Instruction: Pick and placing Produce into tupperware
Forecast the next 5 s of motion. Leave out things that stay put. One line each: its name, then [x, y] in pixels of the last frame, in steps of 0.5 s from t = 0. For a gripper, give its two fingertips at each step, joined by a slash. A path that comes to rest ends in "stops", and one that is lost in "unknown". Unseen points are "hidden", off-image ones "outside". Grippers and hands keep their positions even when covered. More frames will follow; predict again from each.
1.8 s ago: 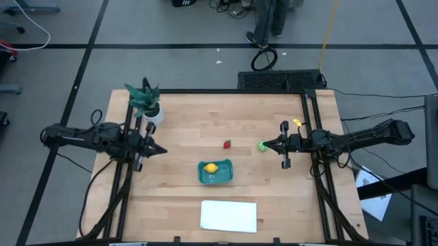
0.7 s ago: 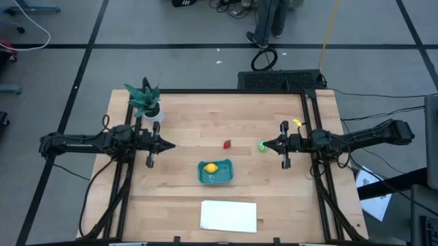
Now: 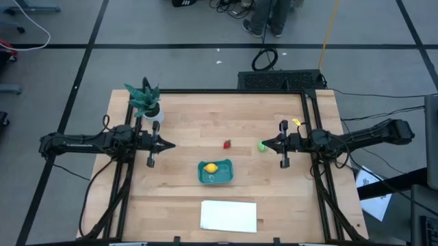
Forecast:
robot's right gripper: [262, 142]/[262, 142] [260, 129]/[260, 129] [258, 120]/[258, 120] [252, 112]/[252, 112] [254, 110]/[254, 110] [260, 107]/[260, 107] [261, 106]/[261, 106] [259, 109]/[259, 109] [263, 115]/[263, 115] [267, 124]/[267, 124] [264, 126]/[264, 126]

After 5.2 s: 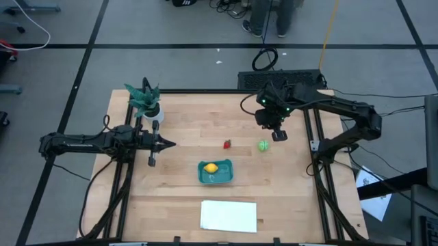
robot's right gripper: [263, 129]/[263, 129] [263, 130]/[263, 130] [264, 131]/[263, 130] [264, 133]/[262, 127] [264, 134]/[262, 124] [267, 143]/[265, 132] [266, 149]/[264, 138] [263, 150]/[262, 138] stops

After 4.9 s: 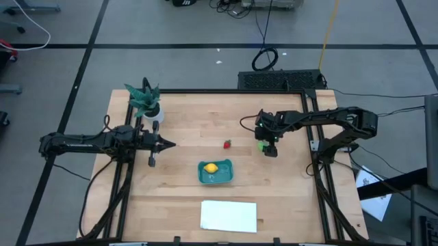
green toy melon: [263, 146] [262, 145] [262, 144] [260, 143] [258, 142] [257, 140] [256, 137] [255, 135] [257, 136] [257, 141] [253, 143]
robot's right gripper: [262, 151]/[262, 140] [261, 152]/[261, 141] [262, 151]/[262, 142] [260, 149]/[260, 140] [259, 147]/[259, 138] [257, 146]/[257, 137] [255, 143]/[255, 134] [254, 142]/[254, 132] [257, 143]/[257, 134] [258, 148]/[258, 138] [254, 150]/[253, 140]

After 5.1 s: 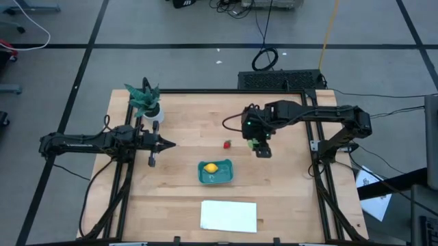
green toy melon: [253, 143] [244, 143] [231, 144] [224, 148] [222, 153] [221, 158] [220, 161] [219, 164] [218, 166] [219, 167] [220, 169]
robot's right gripper: [253, 150]/[252, 140] [243, 149]/[242, 139] [232, 149]/[230, 139] [225, 154]/[223, 144] [223, 157]/[220, 147] [223, 162]/[219, 152] [222, 166]/[218, 157] [222, 167]/[218, 158] [219, 171]/[214, 161] [218, 172]/[214, 162] [222, 174]/[218, 165]

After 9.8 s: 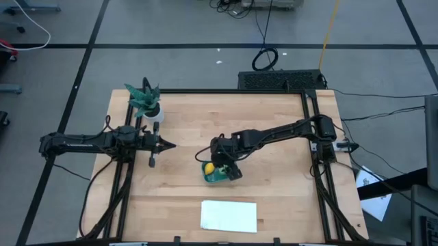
robot's right gripper: [222, 171]/[218, 162] [219, 167]/[219, 166] [220, 167]/[220, 167] [220, 164]/[220, 164] [220, 162]/[220, 162] [220, 163]/[220, 163] [220, 159]/[220, 159] [222, 157]/[222, 157] [228, 150]/[228, 150] [248, 143]/[248, 143] [253, 144]/[253, 144]

